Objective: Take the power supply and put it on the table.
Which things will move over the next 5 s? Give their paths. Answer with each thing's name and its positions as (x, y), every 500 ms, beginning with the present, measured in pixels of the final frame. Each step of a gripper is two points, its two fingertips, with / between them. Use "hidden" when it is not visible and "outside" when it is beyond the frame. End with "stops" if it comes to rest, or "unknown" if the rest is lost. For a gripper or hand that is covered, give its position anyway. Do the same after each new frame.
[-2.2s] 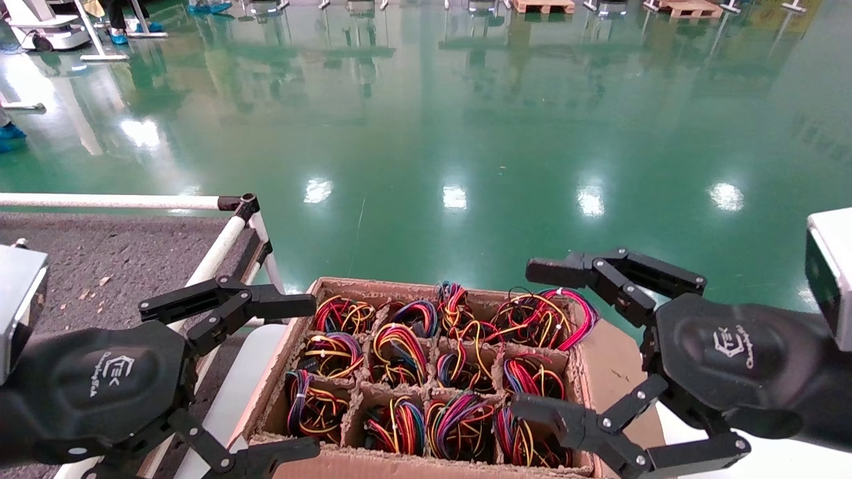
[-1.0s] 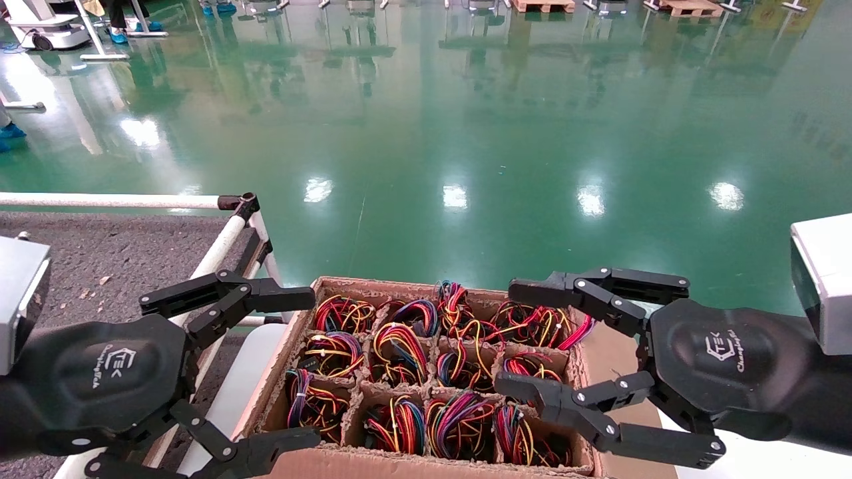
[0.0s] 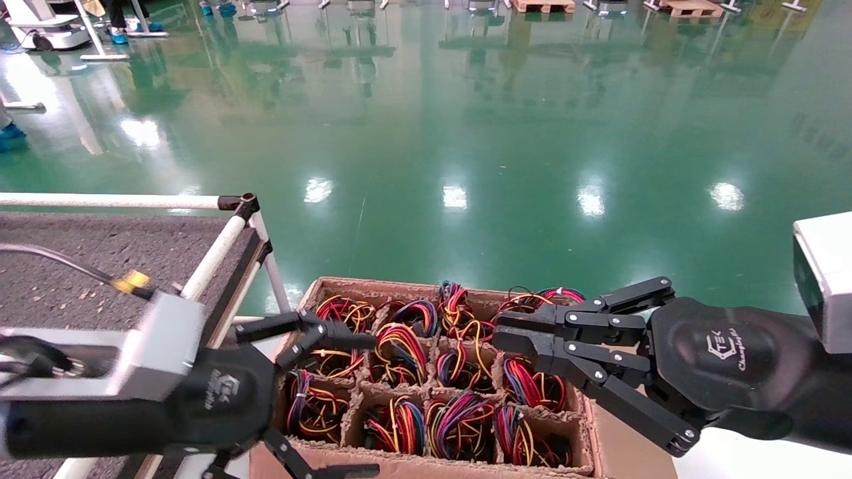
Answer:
grey power supply with coloured cables: (535, 444) (535, 444) (535, 444) (535, 444) (535, 444) (535, 444) (535, 444) (535, 444) (536, 432) (533, 395) (515, 339)
robot's left gripper: (385, 425)/(383, 327) (451, 437)/(452, 345) (514, 423)/(516, 339) (534, 415)/(537, 338) (537, 423)/(542, 349) (533, 421)/(538, 357) (535, 411)/(538, 370) (538, 398)/(539, 384) (552, 347)/(551, 342) (546, 258)/(545, 254) (515, 154)/(514, 150)
robot's right gripper: (536, 322)/(537, 311) (536, 329)/(538, 306) (542, 351)/(547, 288) (552, 370)/(558, 277) stops

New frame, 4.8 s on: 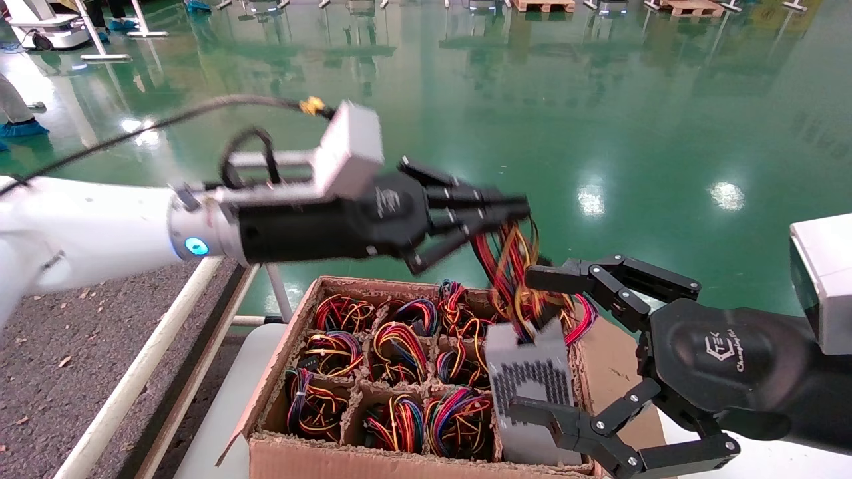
grey power supply with coloured cables: (530, 367) (494, 295) (413, 213) (310, 176) (188, 195) (150, 219) (164, 220) (171, 220) (175, 212) (179, 205) (188, 208)
robot's left gripper: (529, 194)/(528, 189) (491, 103)/(490, 99) (412, 29)/(410, 25) outside (136, 32)/(132, 29) (108, 89)/(105, 87) (140, 97)/(137, 95) (141, 97)/(138, 96) (137, 84)/(134, 82) (160, 86)/(157, 84) (169, 97)/(167, 95)

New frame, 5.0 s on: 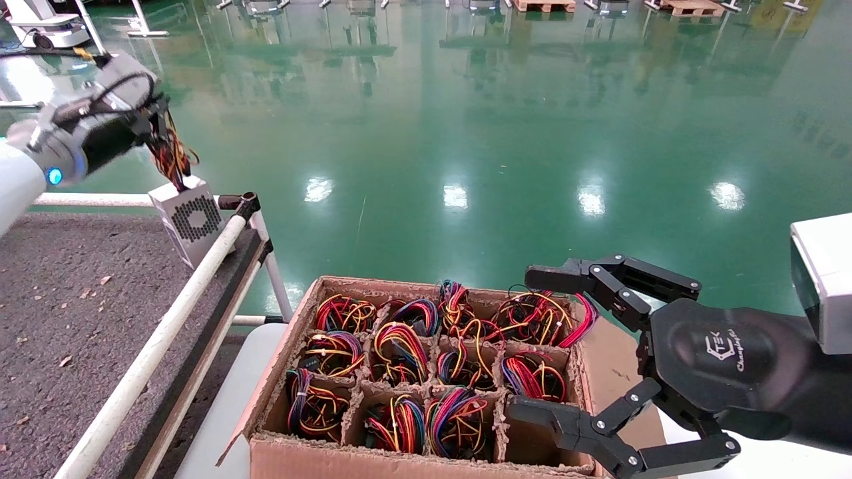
robot's left gripper: (169, 97)/(167, 95) (189, 125)/(186, 123) (190, 129)/(186, 125) (196, 135)/(178, 119) (197, 135)/(159, 105) (193, 113)/(136, 80) (169, 70)/(105, 55) outside outside outside (288, 54)/(242, 15)

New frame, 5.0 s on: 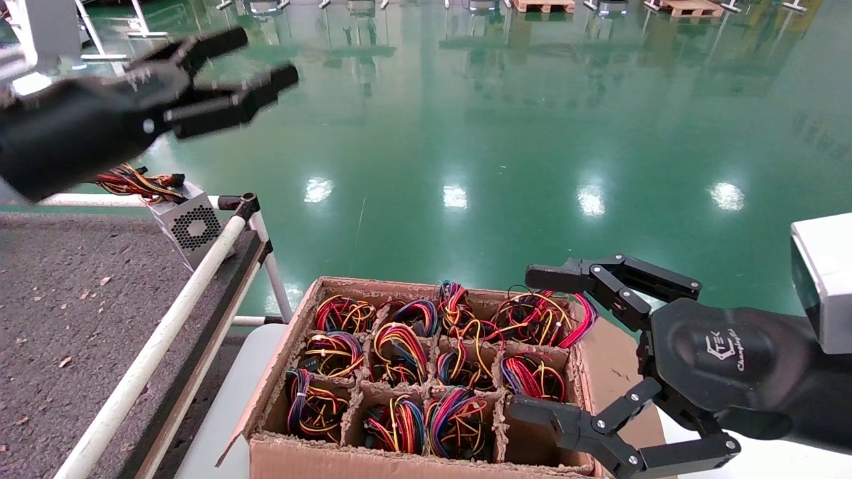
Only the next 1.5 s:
robot's left gripper: (288, 54)/(242, 15) (320, 222)/(294, 153) (319, 422)/(319, 308) (320, 415)/(318, 304)

